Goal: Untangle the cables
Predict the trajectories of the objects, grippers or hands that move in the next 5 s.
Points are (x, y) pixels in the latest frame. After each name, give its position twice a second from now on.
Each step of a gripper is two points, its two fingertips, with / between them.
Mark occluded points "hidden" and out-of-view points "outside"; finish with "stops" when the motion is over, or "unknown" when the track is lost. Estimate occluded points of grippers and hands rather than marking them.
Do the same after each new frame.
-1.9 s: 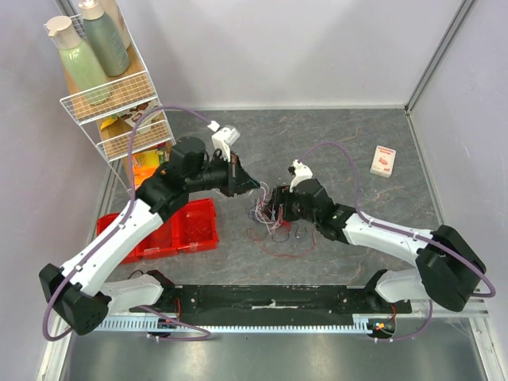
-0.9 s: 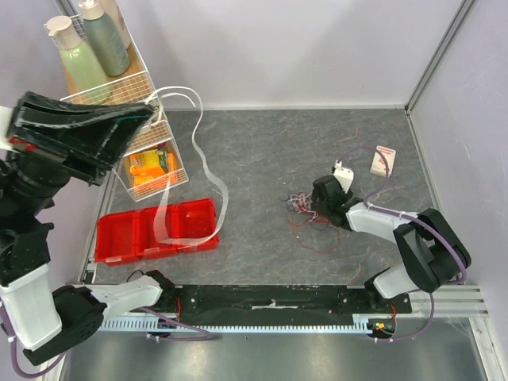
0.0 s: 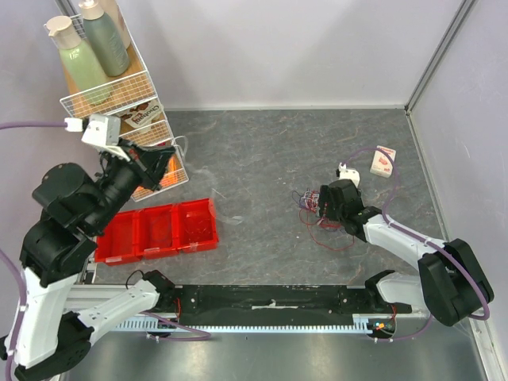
white cable: (202, 179) (157, 194) (122, 202) (126, 213) (116, 210) (95, 216) (107, 225) (113, 231) (108, 236) (114, 237) (115, 238)
red cable: (315, 210) (313, 209) (313, 209) (313, 209) (313, 209) (313, 209) (313, 209) (313, 209) (313, 209) (313, 209) (300, 217)
white cable: (313, 202) (312, 202) (311, 202) (311, 202) (311, 202) (311, 202) (311, 202) (311, 202) (311, 202) (311, 202) (297, 213)
purple cable: (306, 200) (304, 199) (304, 199) (304, 199) (304, 199) (304, 199) (304, 199) (304, 199) (304, 199) (304, 199) (292, 208)
red cable: (329, 227) (328, 227) (328, 227) (328, 227) (328, 227) (328, 227) (328, 227) (328, 227) (328, 227) (328, 227) (315, 232)
white cable: (321, 212) (320, 212) (319, 212) (319, 212) (319, 212) (319, 212) (319, 212) (319, 212) (319, 212) (319, 212) (306, 220)
robot's left gripper: (176, 145)/(176, 145) (128, 161)/(128, 161) (86, 166)/(86, 166) (74, 160)/(74, 160) (83, 184)/(83, 184) (62, 172)/(62, 172) (91, 198)/(91, 198) (118, 214)/(118, 214) (113, 231)/(113, 231) (114, 240)/(124, 215) (200, 189)/(218, 183)
robot's right gripper: (320, 207)/(341, 210) (317, 209)/(337, 211) (315, 209)/(336, 210) (315, 210)/(335, 211) (314, 209)/(335, 210) (314, 209)/(335, 210) (314, 210)/(335, 211) (314, 209)/(335, 210) (315, 210)/(335, 211) (315, 210)/(335, 211) (314, 216)/(330, 216)

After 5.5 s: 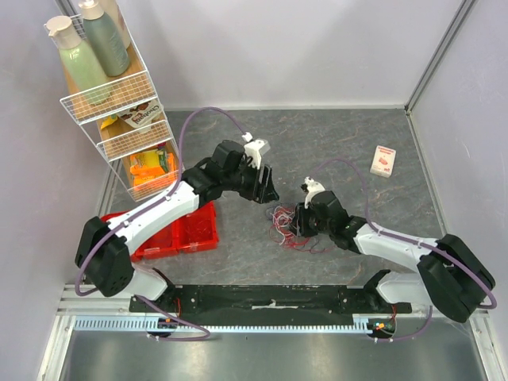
red cable: (287, 225) (292, 224) (294, 224) (293, 222) (288, 206) (246, 172) (252, 170) (256, 170) (256, 166) (261, 170) (270, 178)
white cable: (283, 223) (289, 225) (292, 226) (290, 225) (281, 213) (290, 222) (290, 229) (287, 230) (287, 222) (290, 221) (290, 227)
purple cable: (279, 216) (285, 216) (287, 216) (285, 217) (289, 217) (298, 213) stops
red cable: (303, 237) (311, 235) (314, 234) (314, 234) (311, 230) (324, 229) (327, 227) (327, 225) (326, 225) (324, 224) (323, 223)
white cable: (292, 228) (297, 227) (300, 227) (300, 227) (296, 221) (315, 223) (308, 222) (304, 221) (302, 219) (305, 220) (307, 222)
robot's left gripper: (266, 192)/(278, 198) (275, 212)/(280, 216) (285, 212)/(293, 216) (292, 213)/(292, 213) (287, 187)/(287, 187) (217, 121)/(217, 121) (240, 125)/(240, 125) (243, 127)/(243, 127) (236, 135)/(236, 135) (232, 162)/(232, 162) (266, 193)/(266, 193)
robot's right gripper: (288, 228)/(294, 227) (302, 217)/(317, 216) (306, 218)/(320, 217) (304, 225)/(317, 223) (291, 219)/(310, 220) (314, 209)/(333, 215) (318, 200)/(343, 202) (279, 226)/(291, 209) (265, 206)/(265, 206) (292, 146)/(292, 146) (276, 171)/(276, 171)

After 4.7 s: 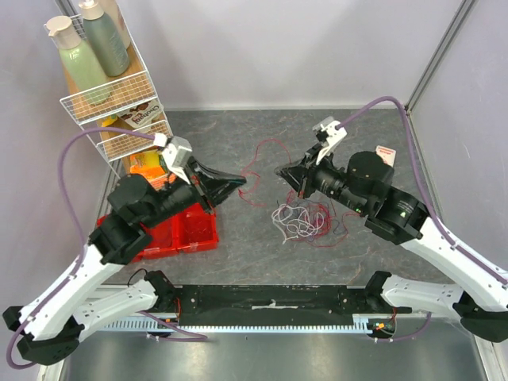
red cable: (264, 173) (275, 181) (271, 182) (259, 186) (217, 197) (194, 223) (191, 246) (201, 248) (205, 256) stops
robot's left gripper: (247, 178)/(247, 178) (268, 189)/(268, 190) (271, 184)/(274, 191) (252, 192)/(258, 206) (172, 189)/(188, 208) (173, 194)/(191, 211) (170, 194)/(190, 209) (168, 198)/(189, 201) (193, 239)/(213, 231) (183, 239)/(199, 227) (175, 229)/(193, 219)
robot's right gripper: (277, 168)/(277, 168) (274, 174)/(274, 174) (267, 176)/(267, 176) (261, 177)/(261, 177) (217, 192)/(217, 192) (194, 216)/(194, 216) (190, 226)/(190, 226) (193, 219)/(209, 207) (249, 219)/(268, 210) (224, 262)/(239, 244) (216, 249)/(219, 247)

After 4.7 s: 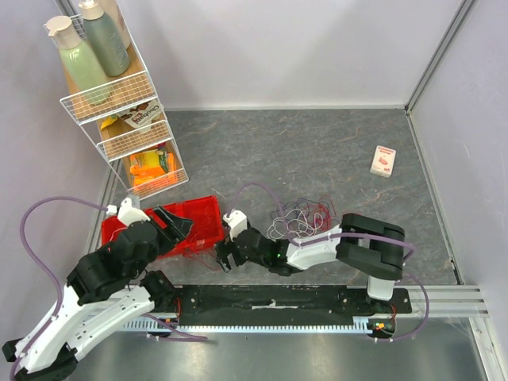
red cable: (203, 256) (205, 256) (202, 226) (197, 207) (198, 216) (201, 223) stops
white cable: (288, 230) (288, 230) (288, 230) (288, 230) (288, 230) (288, 230) (288, 230) (288, 230) (288, 230) (286, 226) (251, 189)
robot's left gripper: (176, 232)/(192, 221) (172, 214)/(191, 206) (156, 160)/(182, 154) (119, 172)/(143, 165) (128, 172)/(152, 166) (146, 178)/(170, 170) (159, 205)/(183, 197) (208, 203)/(230, 203) (263, 225)/(276, 228) (277, 237)/(277, 237) (248, 181)/(248, 181)
robot's right gripper: (217, 257)/(235, 242) (222, 252)/(222, 252) (209, 222)/(209, 222) (205, 191)/(205, 191) (216, 223)/(216, 223) (207, 223)/(207, 223) (210, 229)/(225, 221) (262, 214)/(279, 208) (291, 228)/(305, 225) (290, 234)/(304, 231) (304, 226)/(319, 226)

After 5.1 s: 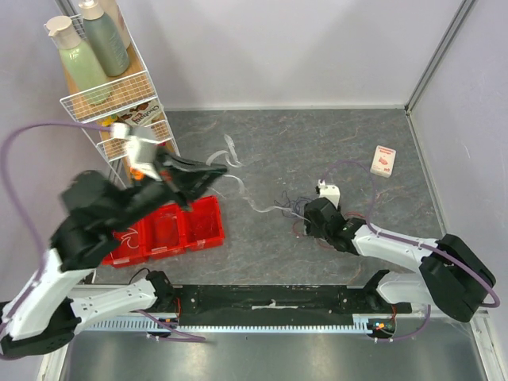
white cable: (243, 181) (226, 167) (229, 166) (168, 170) (110, 174) (86, 177) (83, 190) (108, 210) (118, 221) (119, 228) (118, 232)
red cable: (326, 225) (333, 221) stops
robot's left gripper: (230, 167)/(230, 167) (177, 124)/(177, 124) (227, 147)/(227, 147) (145, 123)/(145, 123) (85, 132)/(85, 132) (56, 156)/(56, 156) (46, 165)/(46, 165) (81, 184)/(81, 184) (113, 200)/(113, 200) (105, 208)/(105, 208) (99, 225)/(99, 225)
robot's right gripper: (307, 225)/(324, 225) (321, 216)/(344, 220) (321, 215)/(345, 218) (318, 216)/(342, 218) (316, 216)/(339, 217) (314, 218)/(337, 219) stops

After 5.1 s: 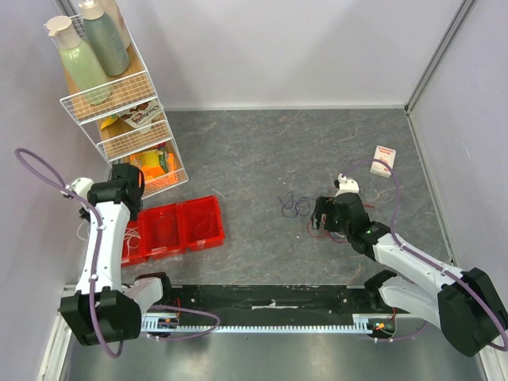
white cable: (118, 233) (129, 235) (124, 235) stops
purple cable: (298, 206) (298, 206) (298, 206) (298, 206) (298, 206) (299, 206) (298, 207) (297, 208) (293, 207) (279, 205) (252, 204)
robot's left gripper: (98, 236)/(98, 236) (120, 238)/(120, 238) (126, 247)/(128, 242) (130, 212)/(142, 189) (257, 207)/(275, 211) (271, 210)/(294, 212) (286, 209)/(293, 208) (282, 205)/(282, 205) (281, 207)/(281, 207) (270, 207)/(270, 207) (222, 199)/(222, 199)
robot's right gripper: (313, 217)/(335, 217) (313, 217)/(335, 218) (313, 217)/(335, 218) (313, 218)/(335, 219) (319, 219)/(341, 220) (321, 217)/(344, 220) (316, 221)/(339, 223) (305, 197)/(325, 199) (291, 206)/(308, 210) (304, 210)/(308, 211) (312, 209)/(314, 210)

